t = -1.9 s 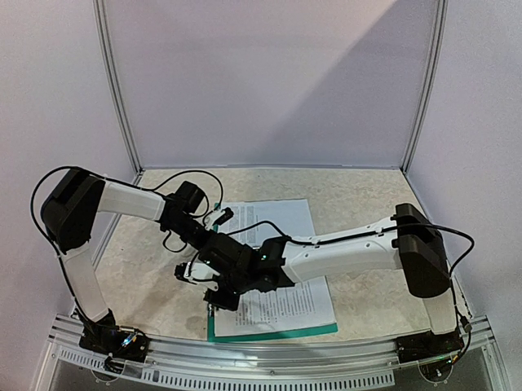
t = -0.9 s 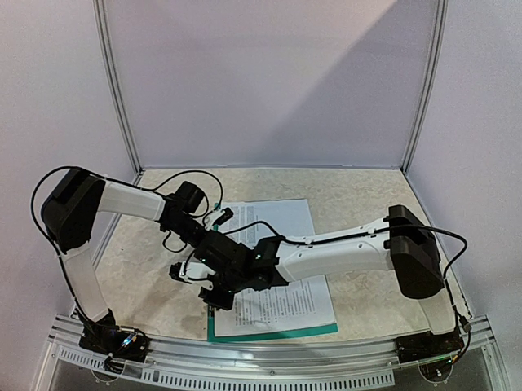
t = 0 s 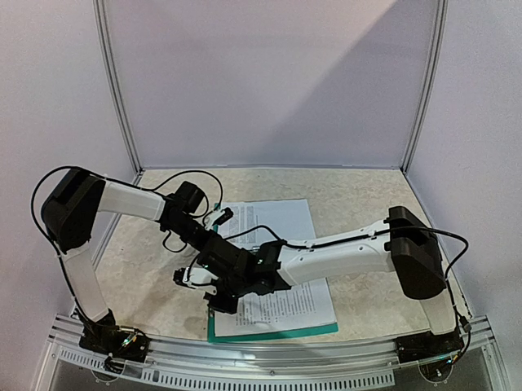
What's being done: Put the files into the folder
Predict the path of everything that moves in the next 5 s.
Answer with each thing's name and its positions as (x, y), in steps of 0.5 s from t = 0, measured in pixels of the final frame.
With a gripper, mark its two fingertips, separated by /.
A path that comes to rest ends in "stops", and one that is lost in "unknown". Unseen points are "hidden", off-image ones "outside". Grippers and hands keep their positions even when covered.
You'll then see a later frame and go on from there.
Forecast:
robot's right gripper: (207, 299)/(208, 298) (208, 301)/(208, 301) (209, 306)/(209, 305) (210, 309)/(210, 309) (212, 311)/(212, 310) (212, 311)/(212, 311) (212, 309)/(212, 308) (209, 307)/(209, 305) (211, 308)/(212, 302) (213, 302)/(214, 295) (221, 276)/(228, 268)

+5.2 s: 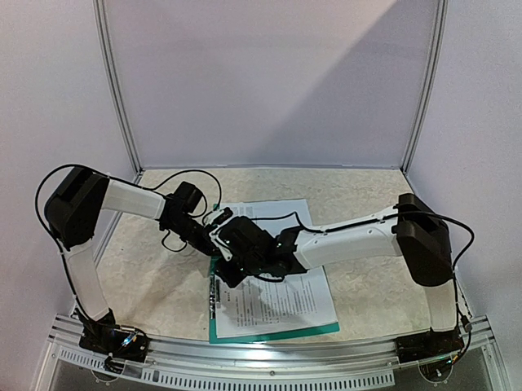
robot's right gripper: (214, 272)/(222, 266) (211, 283)/(217, 278) (209, 288)/(212, 284) (209, 295)/(214, 289) (208, 304)/(215, 292) (208, 311)/(215, 296) (204, 300)/(208, 283) (200, 298)/(206, 285) (207, 301)/(211, 293) (207, 301)/(208, 299) (208, 307)/(208, 307)

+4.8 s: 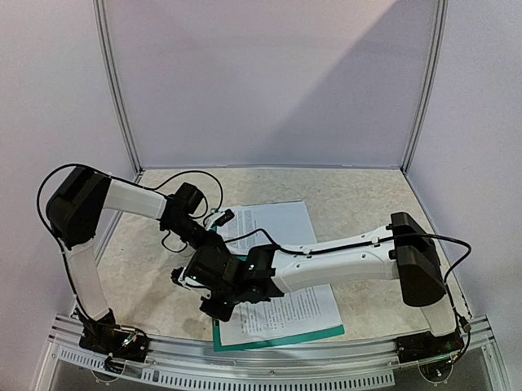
robot's right gripper: (207, 304)/(207, 303) (209, 310)/(209, 309) (210, 313)/(210, 312) (211, 314)/(211, 314) (213, 317)/(213, 317) (214, 321)/(214, 321) (218, 322)/(218, 322) (220, 325)/(220, 324) (220, 325)/(220, 325) (220, 321)/(220, 321) (222, 320)/(222, 319)

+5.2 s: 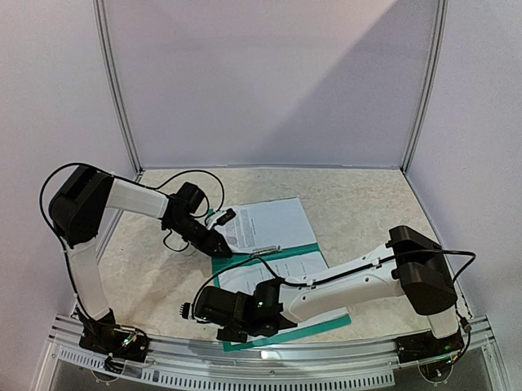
open green folder with printed sheets: (270, 270) (271, 269) (272, 267) (272, 267) (272, 267) (272, 264) (273, 261) (274, 261) stops
robot's left gripper: (226, 253)/(231, 256) (227, 253)/(231, 255) (227, 253)/(232, 255) (227, 253)/(232, 255) (227, 253)/(232, 255) (227, 253)/(232, 255) (227, 253)/(232, 255) (227, 252)/(232, 255) (227, 255)/(232, 258) (231, 236)/(236, 244) (233, 248)/(239, 261)
robot's right gripper: (224, 318)/(224, 318) (227, 319)/(227, 319) (231, 319)/(231, 318) (231, 322)/(231, 321) (232, 319)/(231, 319) (239, 314)/(239, 314) (244, 314)/(244, 313) (245, 312)/(245, 312) (243, 309)/(243, 309) (241, 305)/(241, 304) (241, 305)/(241, 304)

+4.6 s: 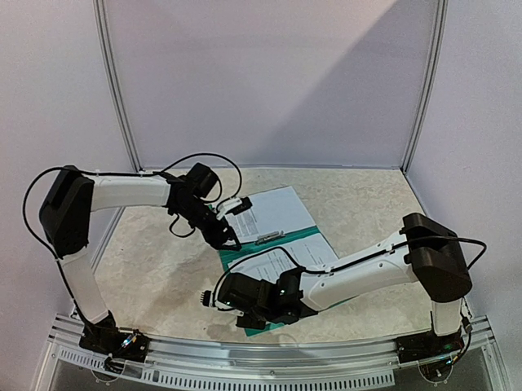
open green folder with printed sheets: (276, 257) (276, 257) (276, 257) (276, 257) (275, 256) (274, 255) (273, 251) (272, 247) (269, 241) (266, 235) (265, 235)
robot's left gripper: (234, 238)/(240, 249) (230, 249)/(237, 261) (223, 253)/(226, 258) (227, 254)/(230, 259) (226, 256)/(229, 261) (227, 255)/(229, 260) (227, 255)/(229, 260) (227, 254)/(228, 259) stops
robot's right gripper: (241, 305)/(241, 304) (241, 304)/(241, 304) (241, 304)/(241, 304) (240, 304)/(240, 303) (243, 303)/(243, 302) (246, 303)/(246, 303) (250, 299)/(250, 299) (256, 297)/(256, 296) (262, 291)/(262, 290) (268, 284)/(268, 284) (268, 288)/(268, 287)

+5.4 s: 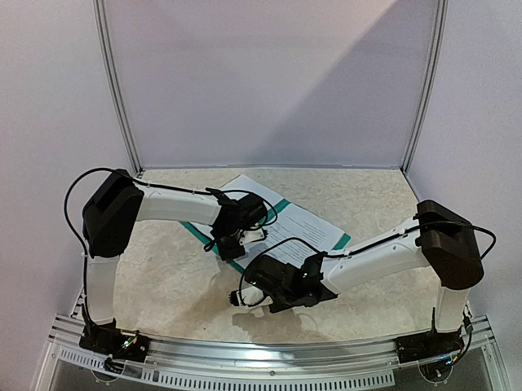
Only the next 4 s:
open green folder with printed sheets: (265, 235) (262, 232) (259, 230) (257, 228) (256, 228) (256, 227) (256, 227) (251, 229) (243, 232)
robot's left gripper: (226, 251)/(227, 256) (225, 251)/(227, 255) (225, 250)/(226, 255) (224, 248)/(226, 254) (224, 254)/(228, 265) (227, 251)/(226, 263) (259, 261)/(254, 275) (261, 268)/(259, 272) (260, 272)/(259, 274)
robot's right gripper: (269, 287)/(269, 286) (270, 279)/(269, 279) (273, 278)/(273, 277) (274, 274)/(274, 274) (272, 275)/(272, 274) stops

